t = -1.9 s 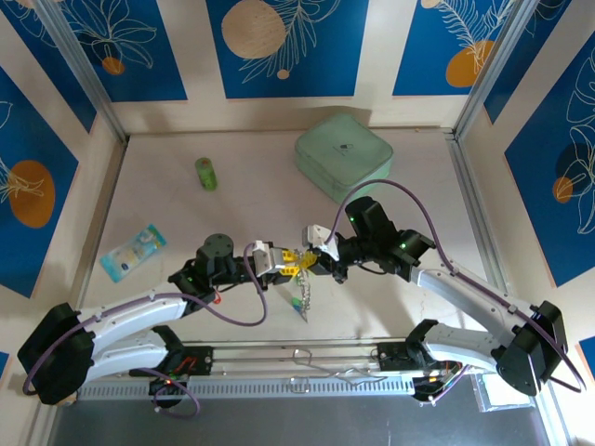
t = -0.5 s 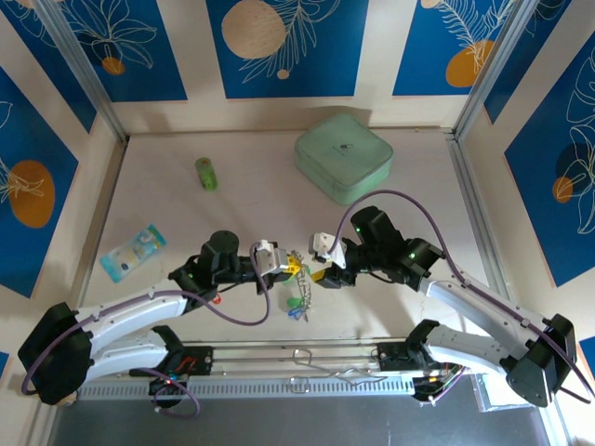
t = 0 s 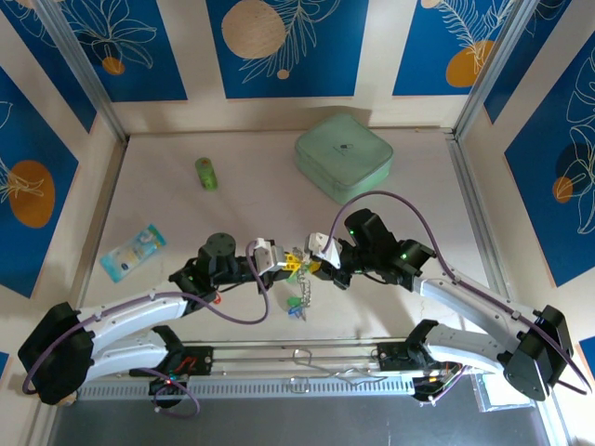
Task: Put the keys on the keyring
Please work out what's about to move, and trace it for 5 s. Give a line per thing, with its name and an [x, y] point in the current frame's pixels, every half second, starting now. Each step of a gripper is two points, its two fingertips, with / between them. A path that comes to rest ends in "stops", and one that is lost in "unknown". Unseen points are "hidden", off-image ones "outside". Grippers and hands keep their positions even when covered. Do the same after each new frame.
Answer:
key with blue tag: [297, 312] [294, 312] [299, 311] [300, 311] [297, 312] [297, 312] [299, 311] [300, 311] [298, 312] [303, 312] [310, 310]

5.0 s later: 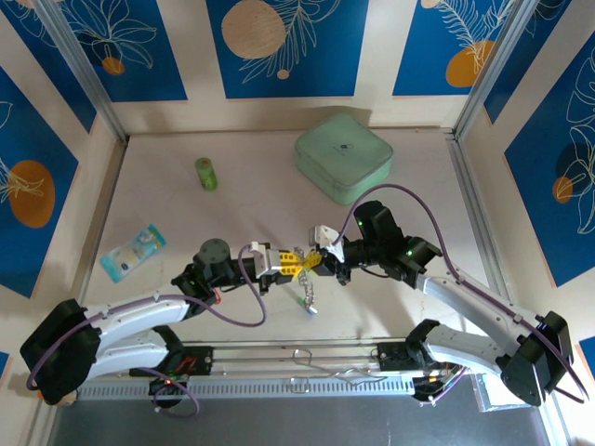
key with green tag: [302, 303] [298, 300] [296, 300] [294, 299] [292, 298] [293, 299] [294, 302] [290, 307] [302, 302] [290, 299] [297, 303]
key with blue tag: [310, 310] [298, 308] [293, 312] [293, 312] [294, 310] [296, 309] [300, 308] [289, 311] [300, 309] [293, 309] [298, 312]
robot's right gripper: [305, 264]/[305, 264] [304, 261]/[304, 260] [305, 265]/[305, 264] [313, 265]/[315, 251] [310, 271]/[312, 262] [305, 272]/[305, 272] [312, 271]/[313, 261] [308, 267]/[308, 263] [306, 264]/[306, 263] [306, 264]/[306, 258] [310, 273]/[311, 262]

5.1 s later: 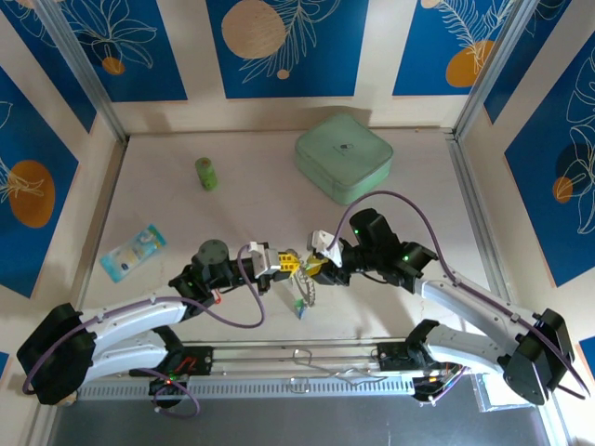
large metal keyring: [301, 279] [297, 278] [300, 279] [287, 273] [274, 267] [254, 257] [272, 242] [297, 251] [308, 255] [314, 255] [314, 255]
key with green tag: [306, 268] [297, 273] [300, 272] [282, 272] [263, 272] [236, 265] [241, 250] [268, 238] [278, 236] stops
key with green tag: [299, 305] [297, 304] [296, 308] [286, 302] [277, 296] [259, 285] [262, 266] [264, 264] [270, 263] [275, 262] [275, 262]
key with blue tag: [300, 313] [299, 311] [295, 313] [288, 306] [282, 299] [262, 288] [273, 277] [277, 276] [279, 275] stops
key with yellow tag: hidden hidden hidden hidden hidden [254, 250] [272, 230] [305, 247] [317, 252] stops
robot's left gripper: [299, 263]/[299, 264] [300, 263]/[300, 263] [300, 264]/[300, 265] [300, 264]/[300, 264] [273, 237]/[287, 259] [193, 214]/[222, 219] [191, 219]/[222, 223] [198, 217]/[228, 221] [203, 217]/[233, 220] [206, 215]/[235, 219] [225, 213]/[252, 220]
robot's right gripper: [308, 272]/[309, 262] [303, 270]/[304, 269] [304, 268]/[304, 267] [312, 261]/[312, 261] [316, 254]/[316, 253] [258, 232]/[258, 231] [287, 225]/[287, 224] [329, 241]/[330, 240] [352, 258]/[353, 252] [345, 246]/[350, 235] [339, 246]/[348, 245]

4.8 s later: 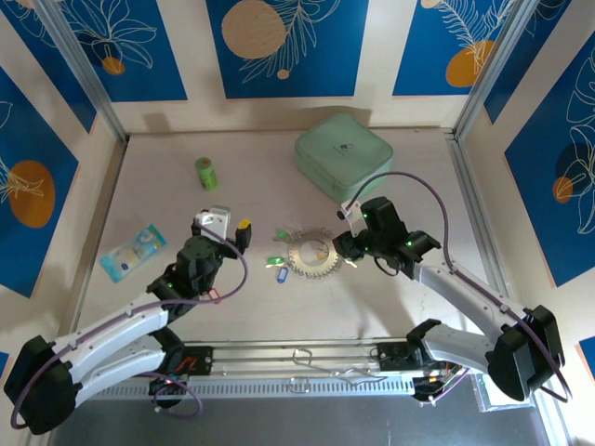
robot's left gripper: [214, 214]/[242, 219] [245, 216]/[269, 224] [276, 242]/[292, 255] [279, 237]/[298, 249] [280, 233]/[299, 244] [279, 233]/[299, 244] [277, 233]/[297, 243] stops
robot's right gripper: [338, 240]/[347, 234] [334, 261]/[341, 262] [340, 257]/[347, 259] [334, 268]/[340, 270] [331, 269]/[335, 270] [330, 270]/[333, 271] [332, 270]/[336, 271] [331, 272]/[335, 273] [335, 270]/[336, 270] [339, 269]/[340, 269] [333, 276]/[334, 276]

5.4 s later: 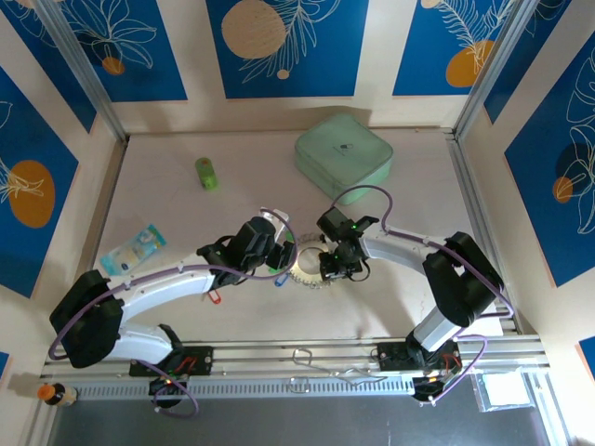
large metal keyring: [312, 261] [315, 262] [315, 262] [315, 262] [315, 262] [315, 262] [312, 252] [308, 249] [304, 255] [300, 261] [297, 267]
key with green tag: [275, 269] [276, 269] [276, 269] [276, 269] [276, 269] [276, 269] [278, 267] [283, 269] [291, 279] [299, 288] [303, 292]
key with blue tag: [282, 280] [282, 280] [282, 280] [282, 280] [282, 280] [282, 280] [284, 276] [288, 277] [294, 285] [301, 294] [296, 301]
robot's left gripper: [271, 234]/[292, 244] [270, 234]/[291, 244] [270, 234]/[291, 244] [270, 234]/[291, 244] [270, 234]/[291, 244] [270, 234]/[291, 244] [258, 219]/[279, 230] [257, 212]/[272, 224] [276, 219]/[283, 230] [288, 241]/[290, 250] [291, 246]/[292, 253]
robot's right gripper: [328, 277]/[334, 276] [333, 277]/[339, 277] [333, 280]/[340, 280] [333, 280]/[337, 280] [334, 281]/[336, 281] [335, 279]/[335, 280] [332, 260]/[333, 260] [318, 234]/[318, 234] [306, 233]/[306, 232] [301, 240]/[301, 240] [294, 246]/[294, 246]

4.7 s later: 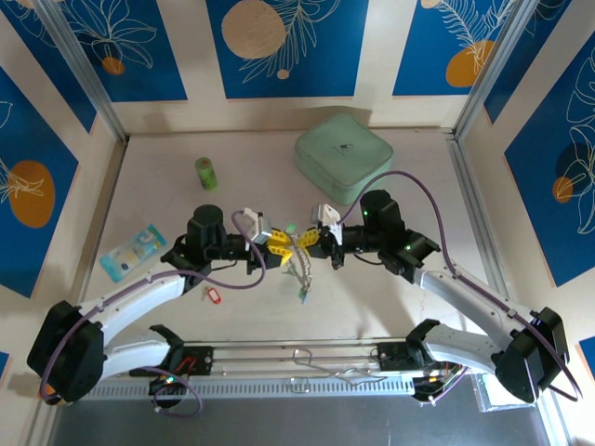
large metal keyring: [298, 263] [296, 269] [290, 262] [290, 264] [291, 268] [293, 273] [294, 273] [293, 269] [270, 252] [240, 232] [228, 223]
key with green tag: [291, 230] [294, 243] [287, 233] [284, 236] [285, 242] [289, 246] [293, 259] [295, 286] [277, 270] [253, 244] [246, 231]
key with green tag: [302, 292] [304, 293] [292, 284] [291, 286] [294, 292] [300, 300] [301, 303] [297, 298] hidden hidden hidden
key with blue tag: [303, 297] [291, 304] [295, 295] [297, 299] [300, 304] [302, 307] [303, 307] [302, 302] hidden hidden hidden
robot's left gripper: [290, 243]/[291, 252] [292, 249]/[292, 252] [286, 243]/[286, 244] [284, 254]/[284, 254] [286, 254]/[287, 255] [289, 258]/[289, 258] [290, 258]/[290, 261] [289, 257]/[289, 257] [270, 230]/[270, 231] [230, 210]/[230, 211] [216, 206]/[217, 206]
robot's right gripper: [298, 243]/[298, 243] [293, 248]/[293, 247] [309, 247]/[314, 232] [301, 257]/[302, 247] [297, 259]/[297, 250] [295, 258]/[295, 253] [294, 259]/[294, 259] [297, 259]/[298, 251] [320, 234]/[327, 224] [275, 291]/[278, 278] [228, 295]/[231, 281]

